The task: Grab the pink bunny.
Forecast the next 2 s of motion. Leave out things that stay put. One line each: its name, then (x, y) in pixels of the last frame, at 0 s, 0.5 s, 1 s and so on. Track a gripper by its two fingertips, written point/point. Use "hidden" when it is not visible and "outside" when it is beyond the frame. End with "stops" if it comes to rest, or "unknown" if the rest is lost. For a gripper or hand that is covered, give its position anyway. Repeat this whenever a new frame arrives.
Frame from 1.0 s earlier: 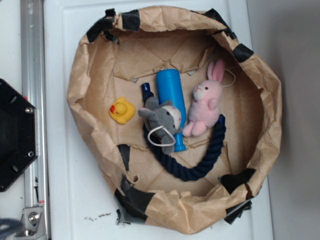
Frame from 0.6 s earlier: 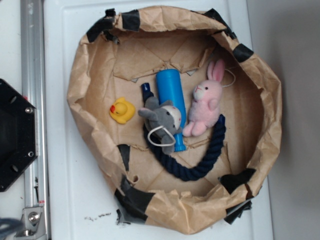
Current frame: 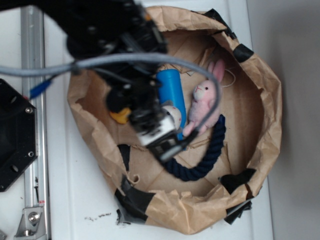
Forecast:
pink plush bunny: (206, 101) (204, 102) (196, 102) (188, 103) (180, 103)
gray plush donkey: (162, 122) (160, 123) (151, 123) (142, 123) (133, 124)
blue plastic bottle: (173, 104) (172, 104) (167, 104) (163, 104) (158, 104)
yellow rubber duck: (122, 110) (122, 110) (120, 110) (117, 110) (115, 110)
dark blue rope: (181, 146) (180, 146) (177, 146) (173, 147) (170, 147)
black robot gripper: (129, 118)/(153, 102) (183, 108)/(199, 93) (186, 110)/(192, 92) (189, 112)/(184, 91) (193, 114)/(176, 90)

